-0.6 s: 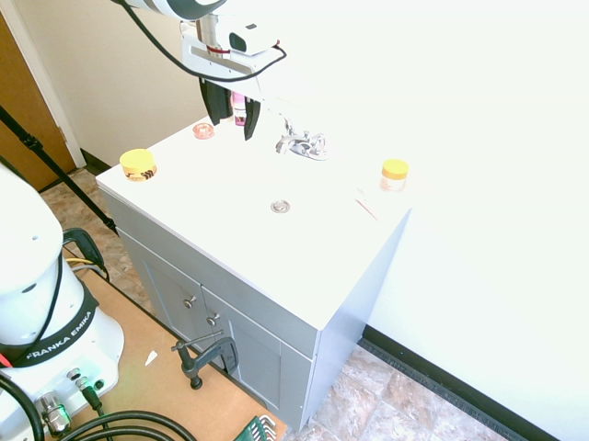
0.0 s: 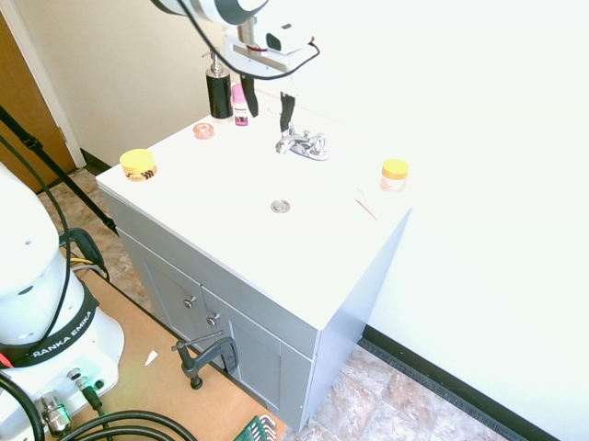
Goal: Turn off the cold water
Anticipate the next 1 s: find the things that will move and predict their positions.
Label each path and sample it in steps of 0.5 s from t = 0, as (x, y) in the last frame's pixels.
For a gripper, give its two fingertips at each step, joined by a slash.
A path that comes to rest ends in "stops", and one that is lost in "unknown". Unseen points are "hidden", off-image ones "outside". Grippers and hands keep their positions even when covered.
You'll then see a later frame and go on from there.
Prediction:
gripper: (293, 117)/(268, 103) (333, 123)/(309, 112) (340, 138)/(316, 127)

